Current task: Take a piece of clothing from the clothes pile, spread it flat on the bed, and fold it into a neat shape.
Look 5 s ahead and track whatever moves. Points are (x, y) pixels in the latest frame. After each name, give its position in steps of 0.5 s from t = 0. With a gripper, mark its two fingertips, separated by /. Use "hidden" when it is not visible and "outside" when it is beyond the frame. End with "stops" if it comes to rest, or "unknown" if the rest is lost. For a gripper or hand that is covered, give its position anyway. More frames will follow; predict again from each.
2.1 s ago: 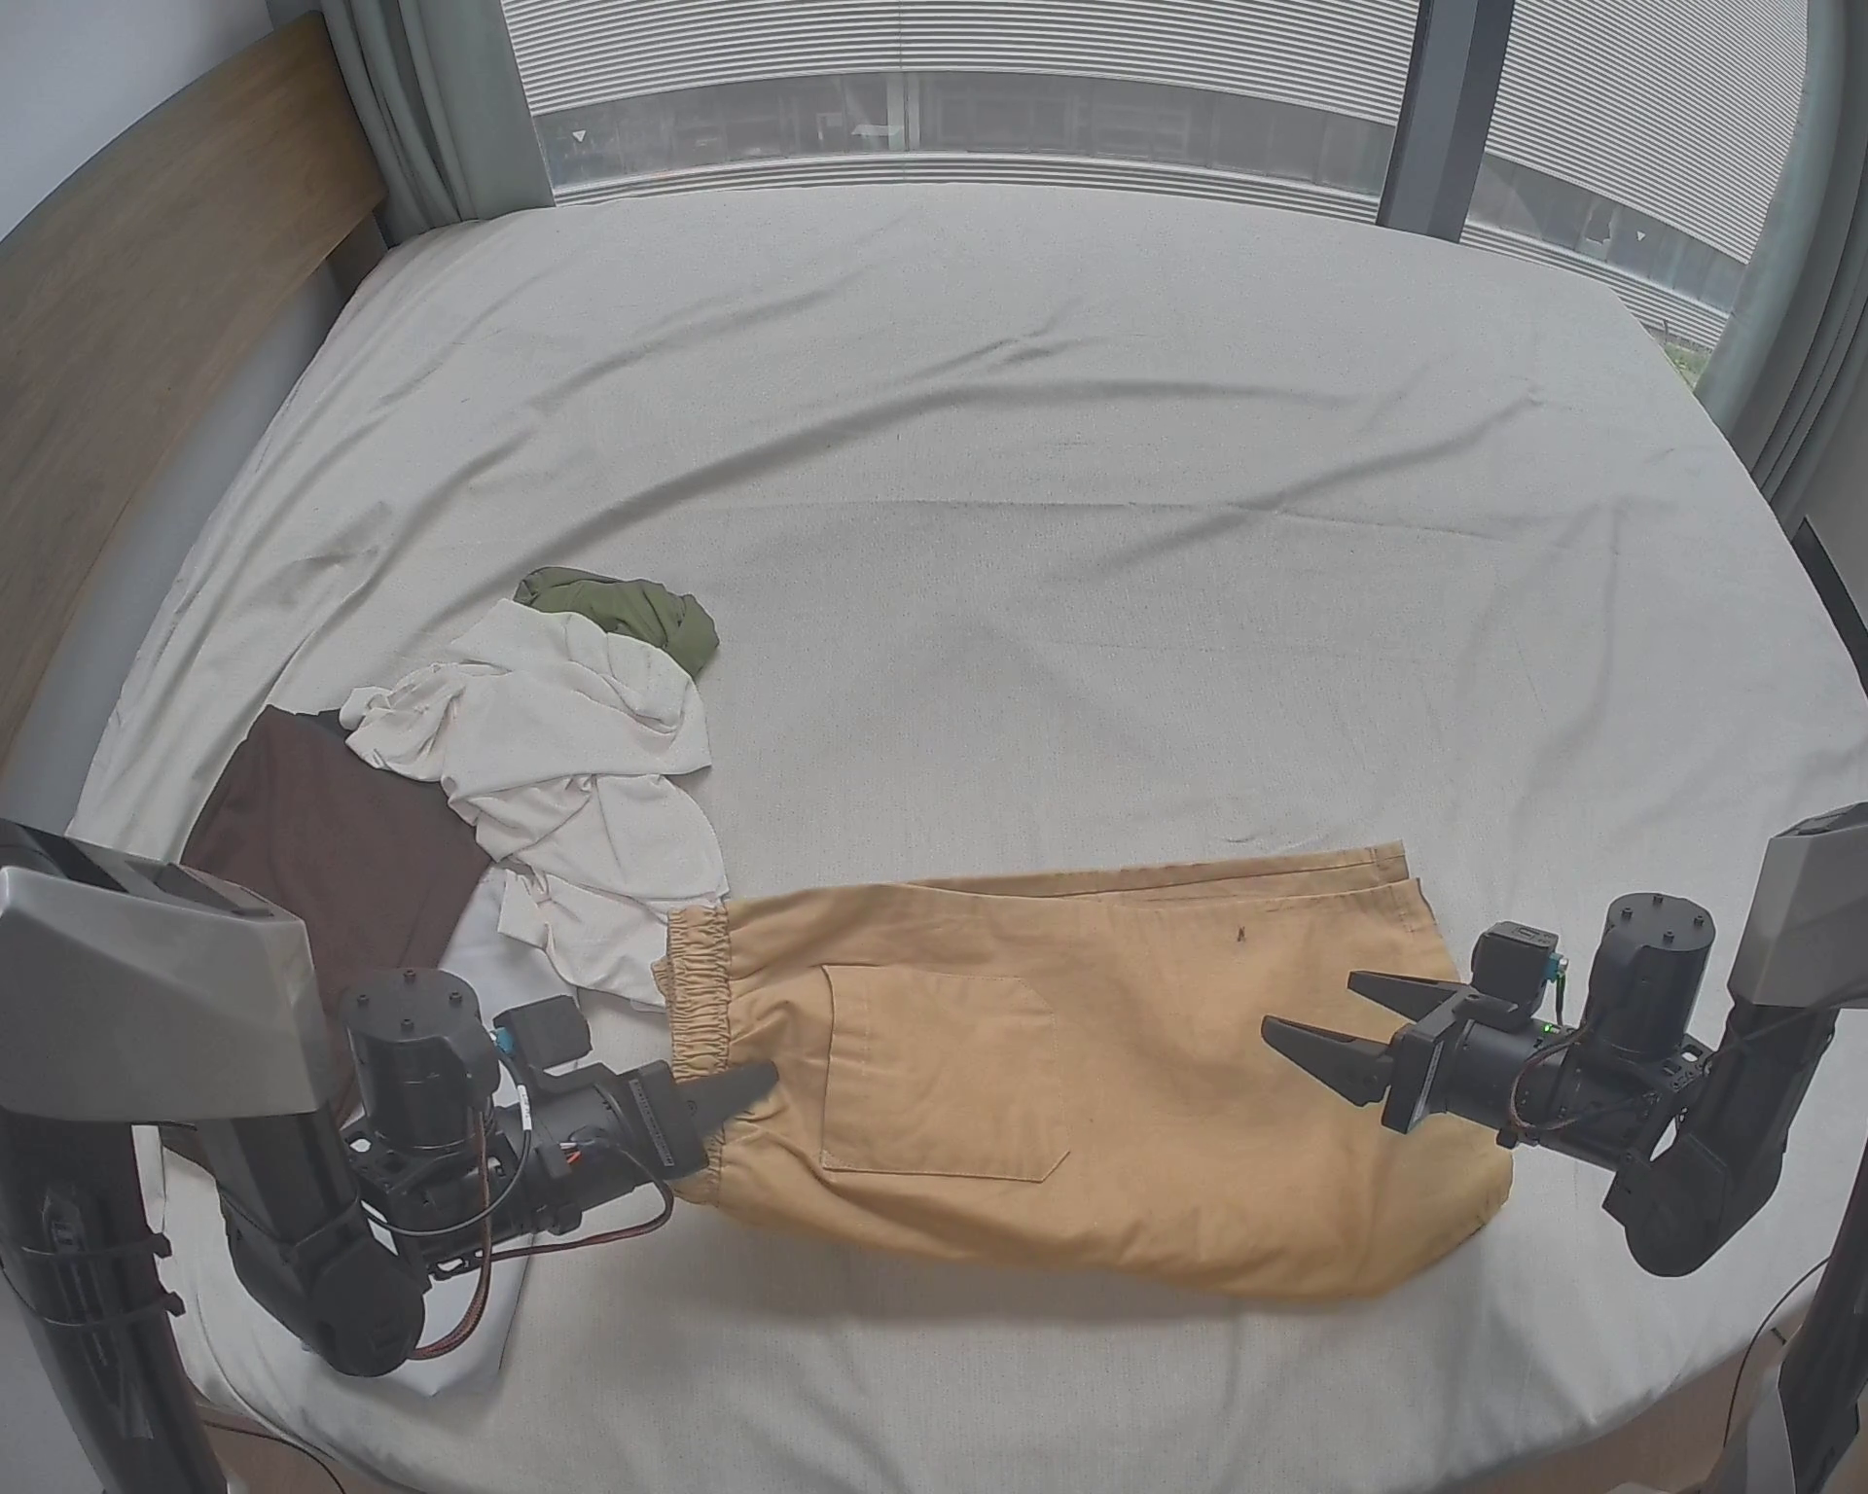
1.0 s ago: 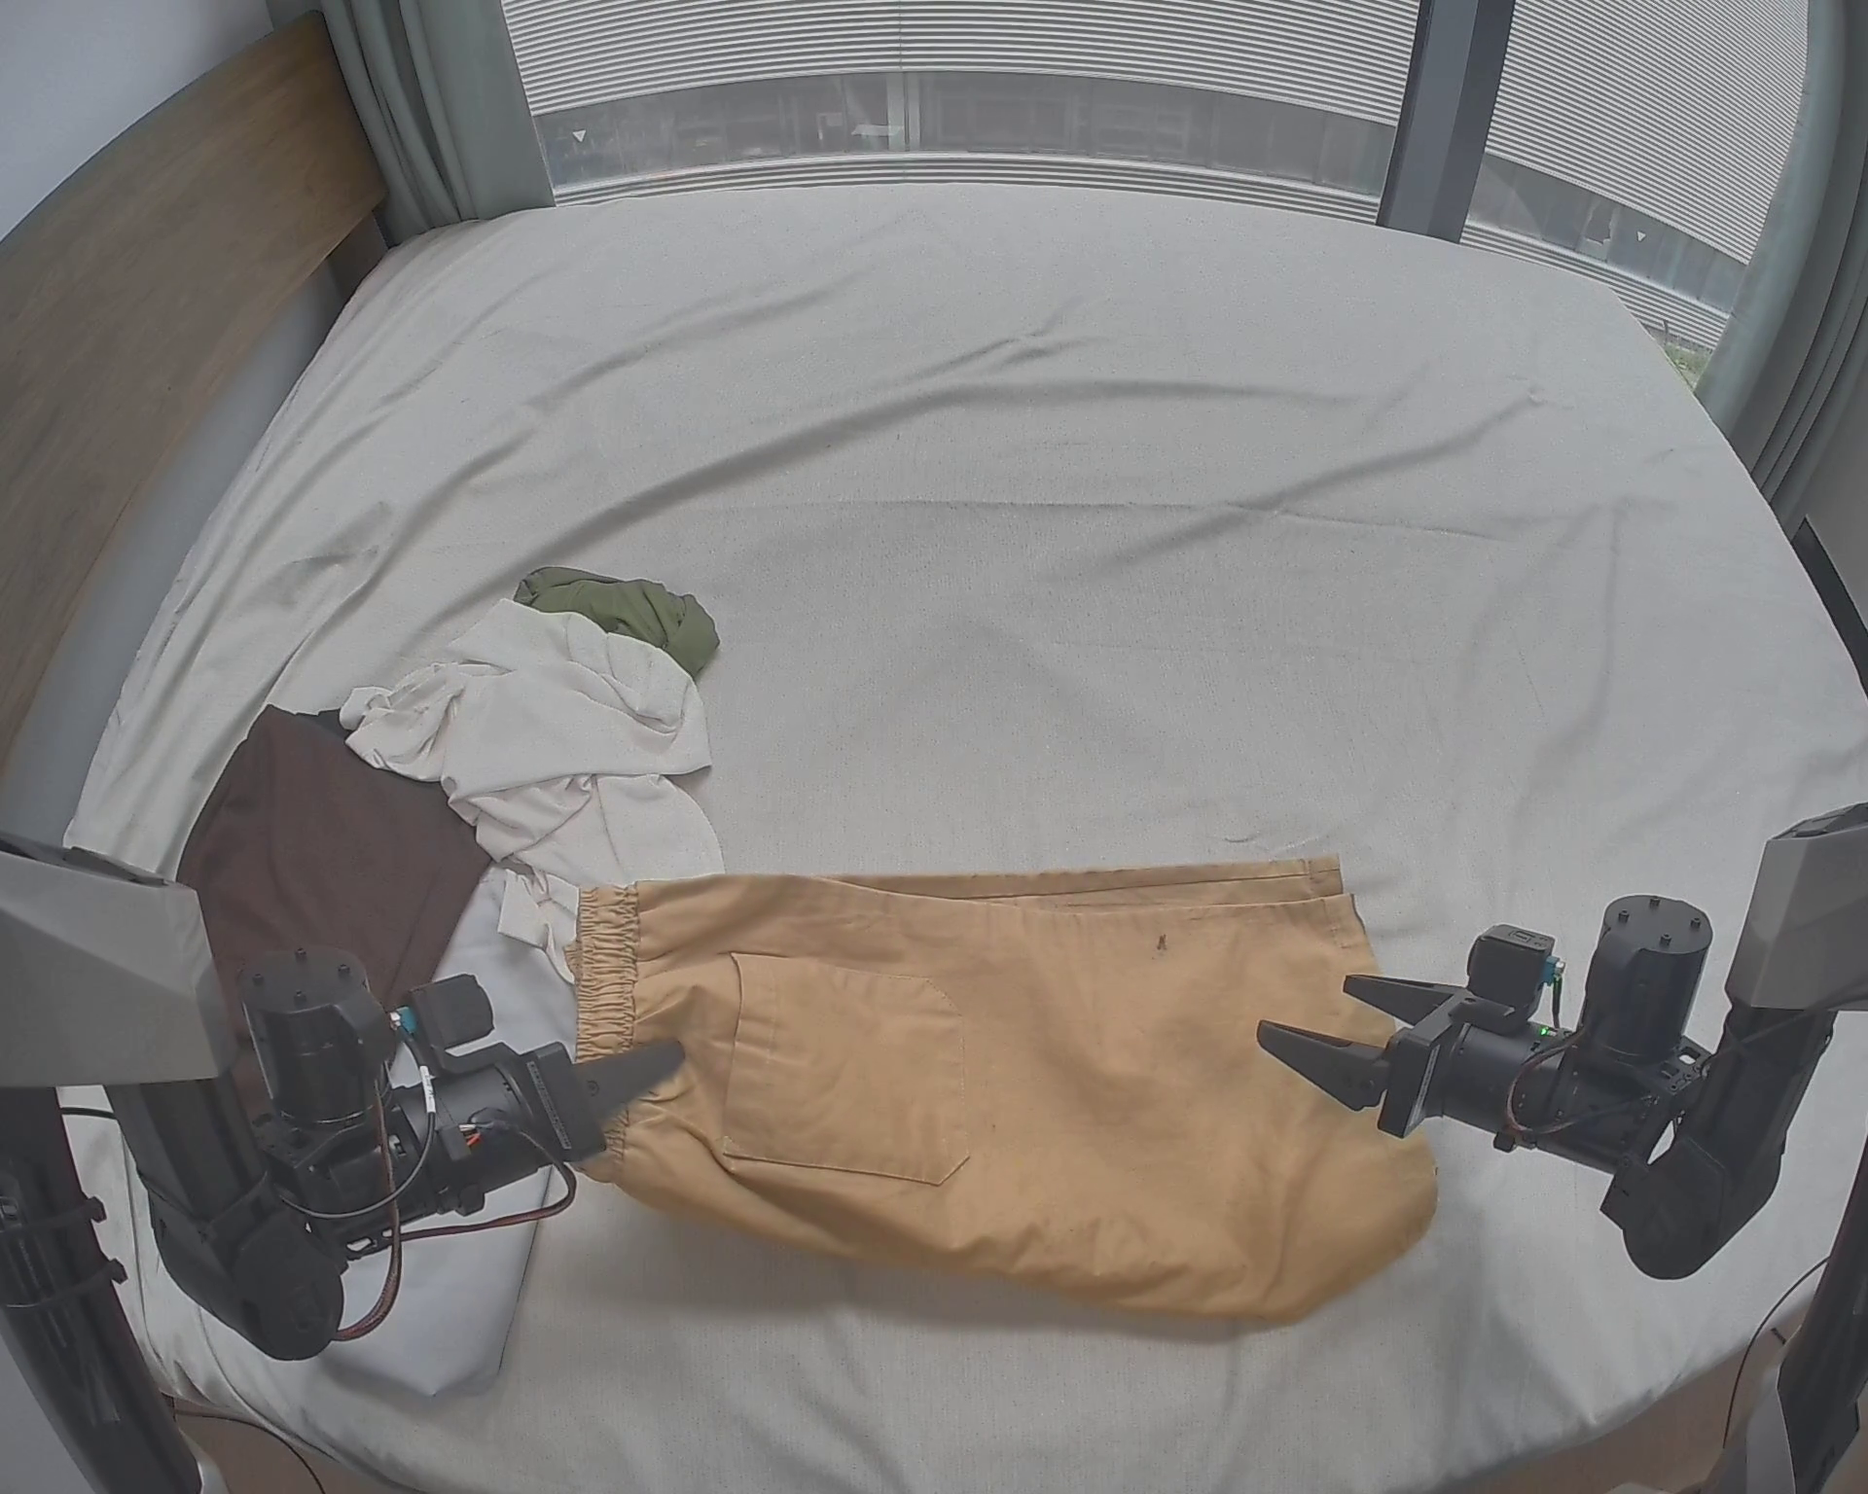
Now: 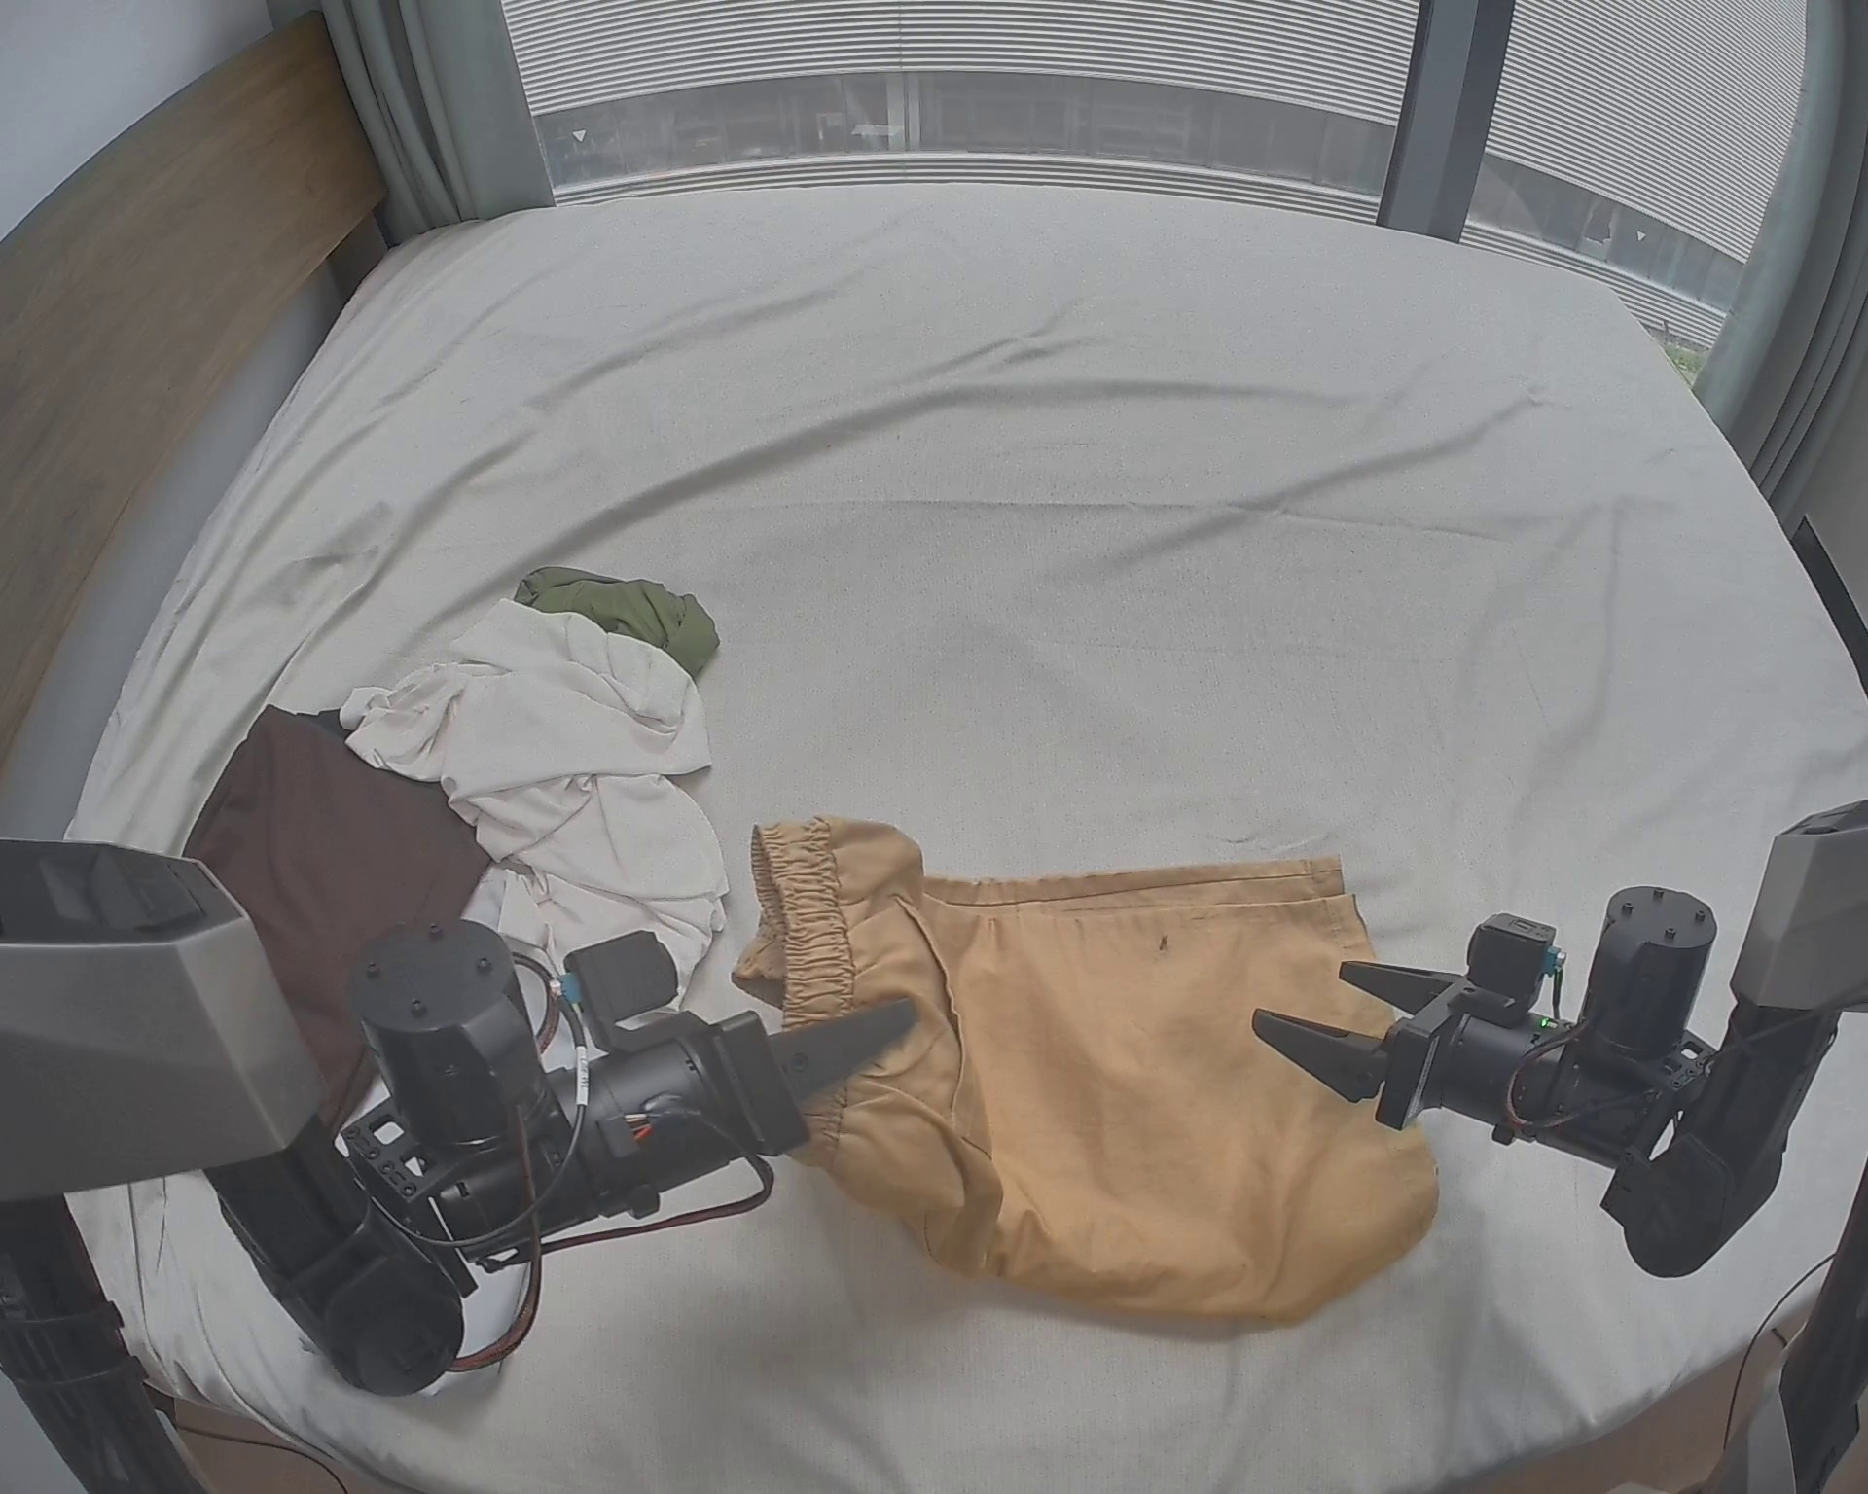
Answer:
tan shorts: (1112, 1077) (1167, 1077) (1191, 1077) (1203, 1077) (1210, 1083) stops
robot's left gripper: (909, 1015)/(922, 1012) (1046, 1006)/(1061, 1003) (1145, 1031)/(1161, 1029) (1230, 993)/(1247, 990) (1223, 1024)/(1279, 1015) (1193, 1017)/(1322, 994) (1063, 1006)/(1194, 985) (825, 958)/(933, 934) (755, 999)/(872, 1017) (747, 1007)/(866, 1028) (752, 1011)/(871, 1034)
robot's right gripper: (1262, 1005)/(1348, 958) (1303, 914)/(1386, 871) (1327, 859)/(1409, 823) (1348, 830)/(1428, 801) (1352, 822)/(1432, 794) (1352, 826)/(1432, 797) (1350, 874)/(1431, 843) (1345, 998)/(1426, 968) (1344, 1099)/(1427, 1070) (1337, 1146)/(1420, 1116) (1317, 1144)/(1394, 1118)

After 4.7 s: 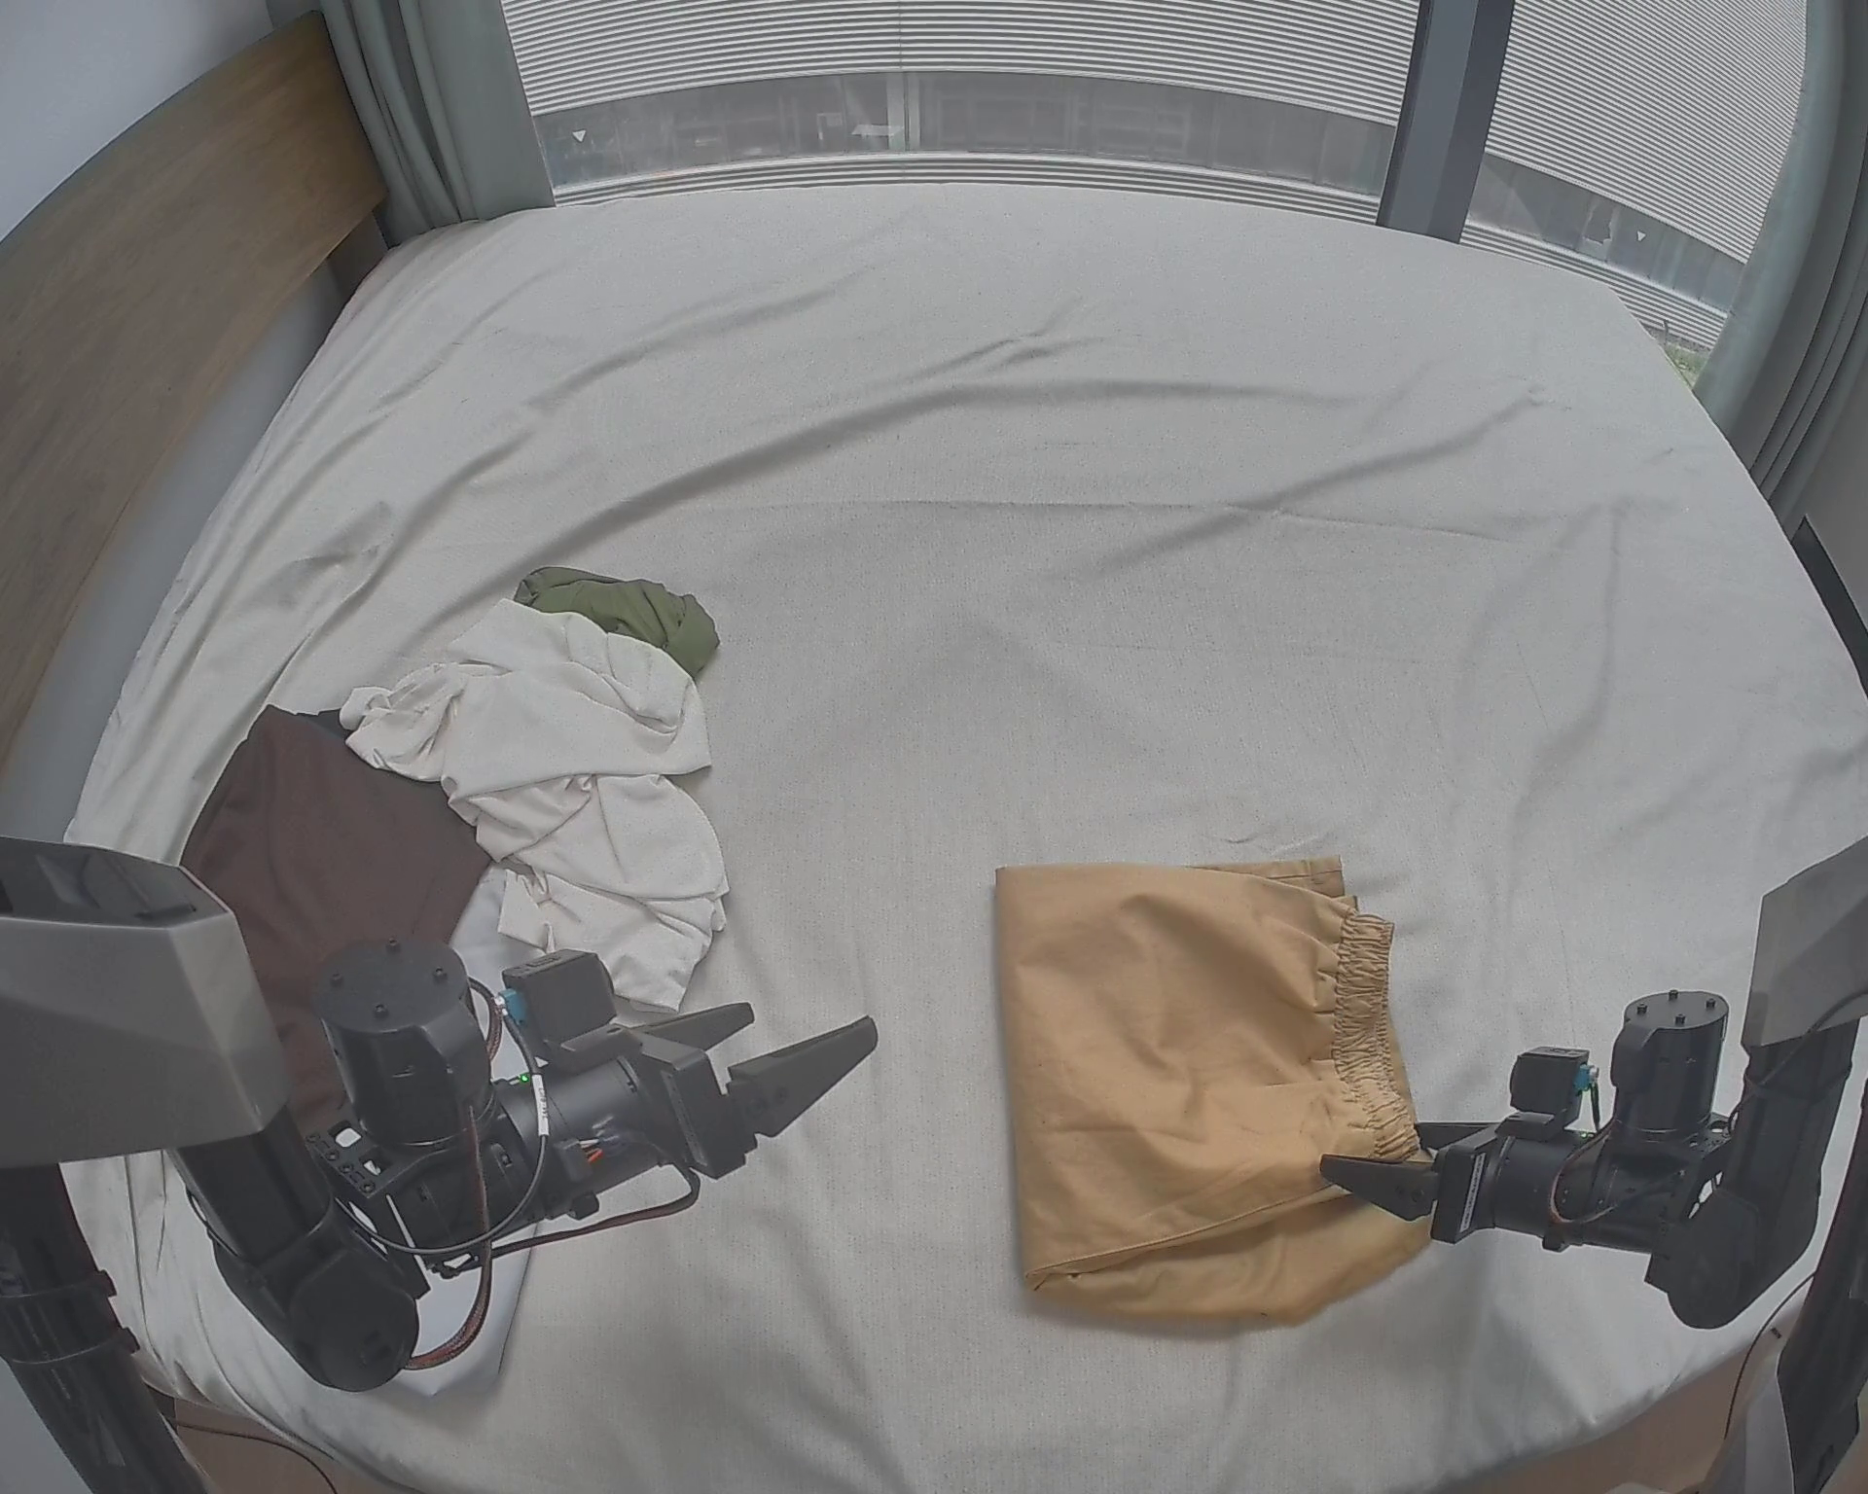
tan shorts: (1211, 1091) (1211, 1091) (1220, 1091) (1235, 1094) (1235, 1094) (1235, 1094) (1226, 1095) (1218, 1097) (1209, 1096) (1198, 1076) (1172, 986)
robot's left gripper: (749, 1009)/(868, 1031) (754, 1014)/(873, 1037) (759, 1033)/(878, 1056) (760, 1037)/(878, 1061) (762, 1040)/(880, 1064) (766, 1044)/(884, 1068) (765, 1042)/(884, 1066) (763, 1036)/(883, 1060) (761, 1032)/(880, 1055) (742, 1004)/(860, 1026) (698, 958)/(814, 974)
robot's right gripper: (1328, 1156)/(1413, 1126) (1345, 1136)/(1363, 1130) (1379, 1135)/(1390, 1131) (1392, 1162)/(1404, 1157) (1362, 1164)/(1454, 1125) (1345, 1159)/(1423, 1139) (1310, 1153)/(1370, 1151) (1284, 1161)/(1339, 1158) (1305, 1162)/(1315, 1161) (1275, 1135)/(1283, 1130) (1244, 988)/(1249, 982)

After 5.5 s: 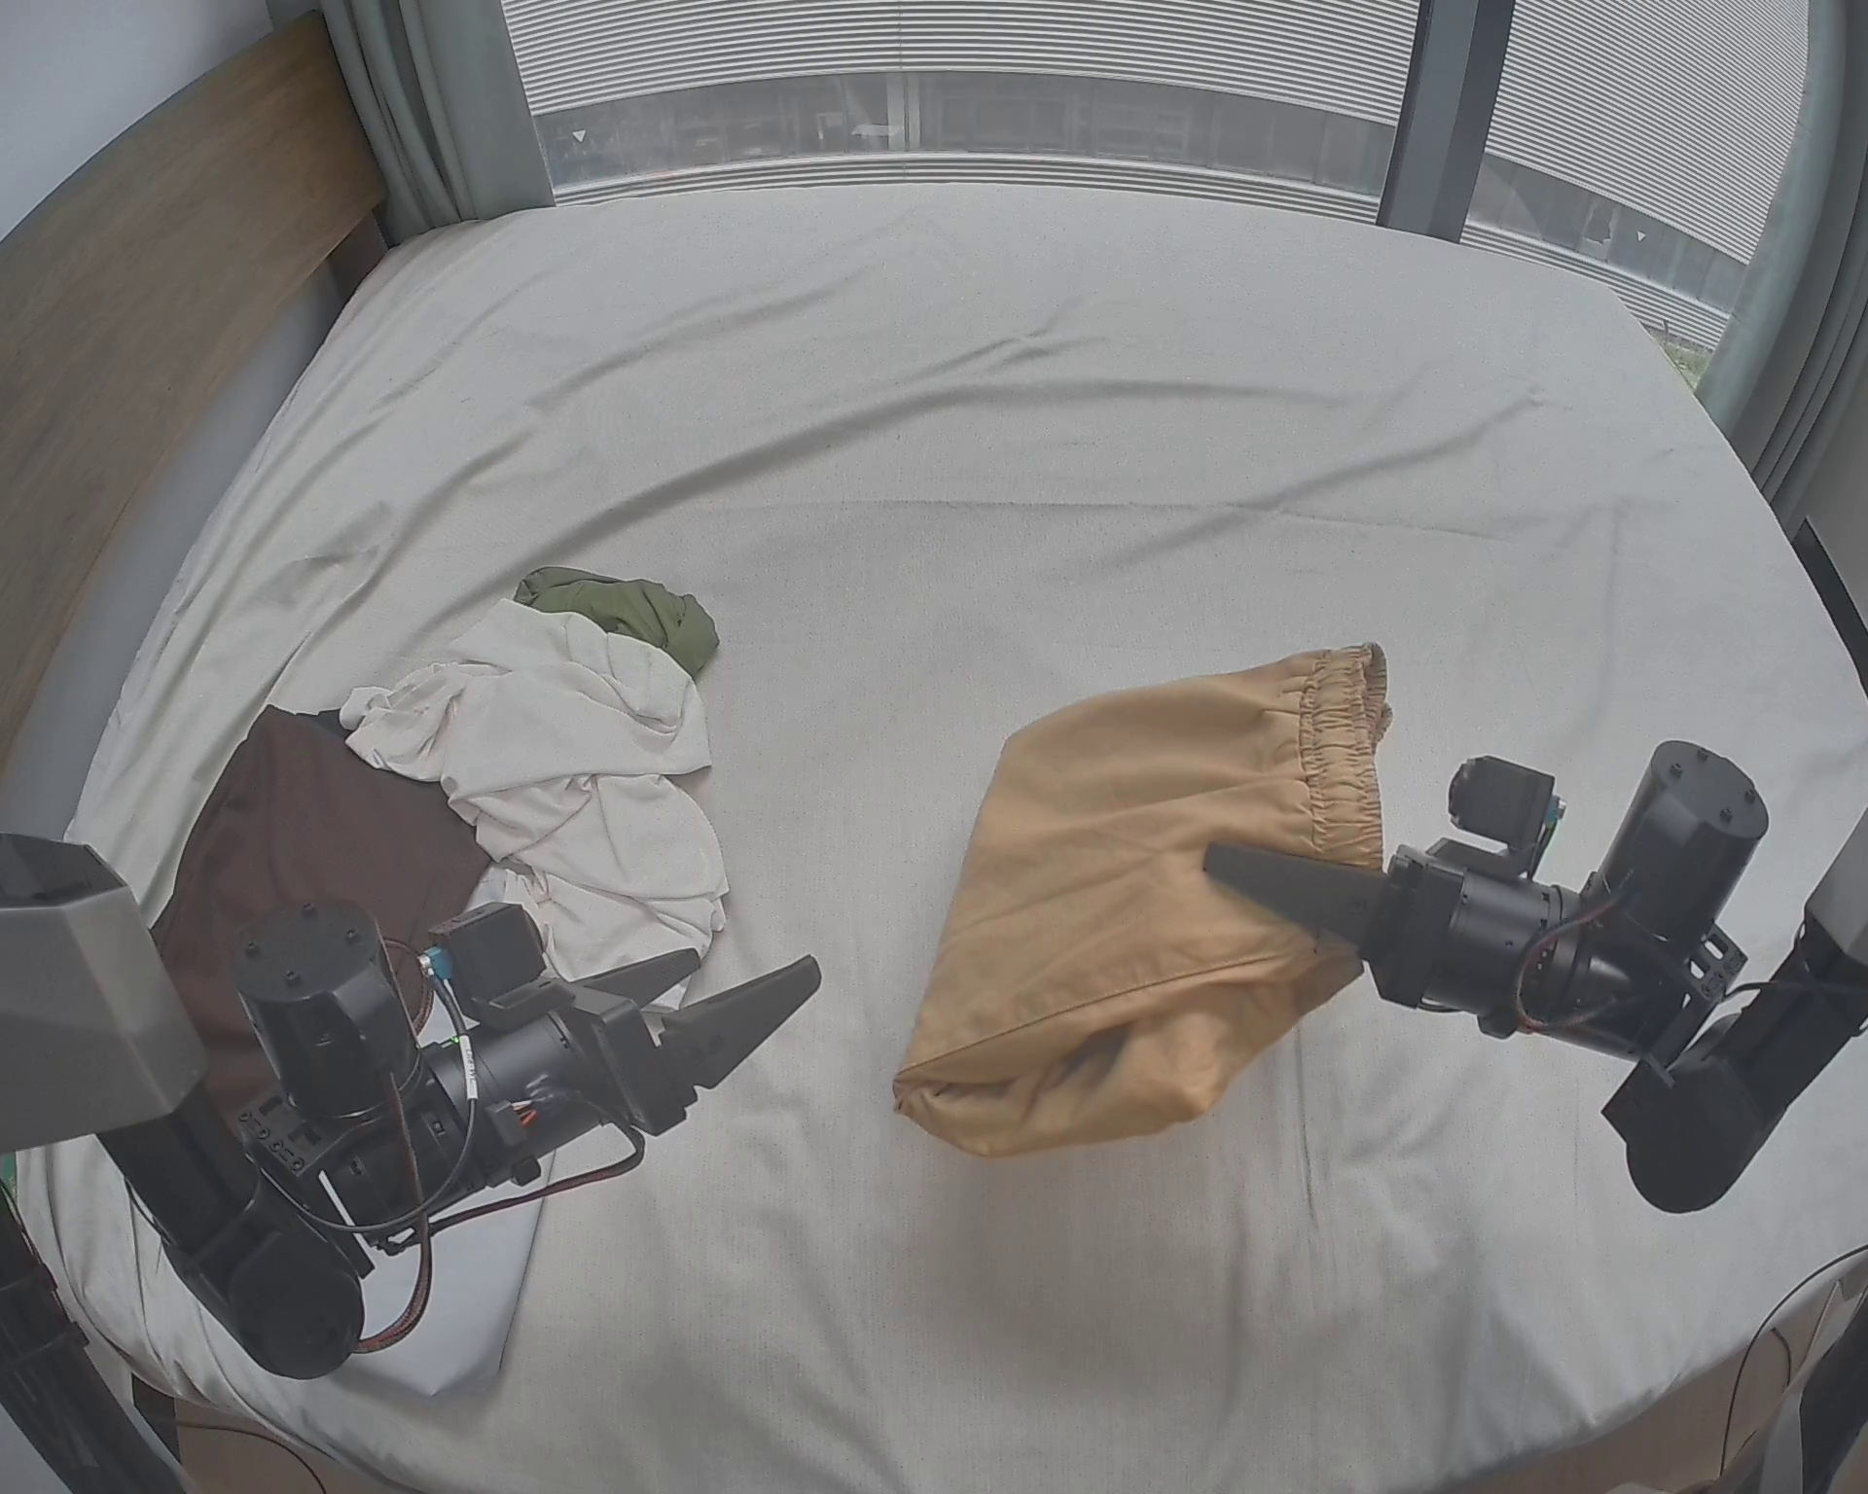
tan shorts: (1147, 896) (1100, 791) (1062, 700) (1039, 691) (1015, 682) (1006, 707) (1045, 738) (1045, 750) stops
robot's left gripper: (694, 954)/(809, 969) (685, 951)/(799, 965) (685, 955)/(799, 969) (686, 962)/(800, 976) (685, 973)/(798, 989) (682, 973)/(796, 988) (684, 968)/(797, 982) (683, 965)/(796, 980) (666, 973)/(782, 1000) (596, 982)/(723, 1079) (427, 927)/(545, 1046)
robot's right gripper: (1210, 831)/(1214, 828) (1153, 699)/(1159, 703) (1110, 602)/(1119, 609) (1060, 520)/(1070, 528) (1036, 527)/(1046, 534) (1075, 707)/(1087, 712) (1130, 754)/(1142, 758) (1121, 811)/(1185, 821) (1210, 919)/(1275, 897) (1429, 981)/(1487, 922) (1623, 980)/(1665, 915)

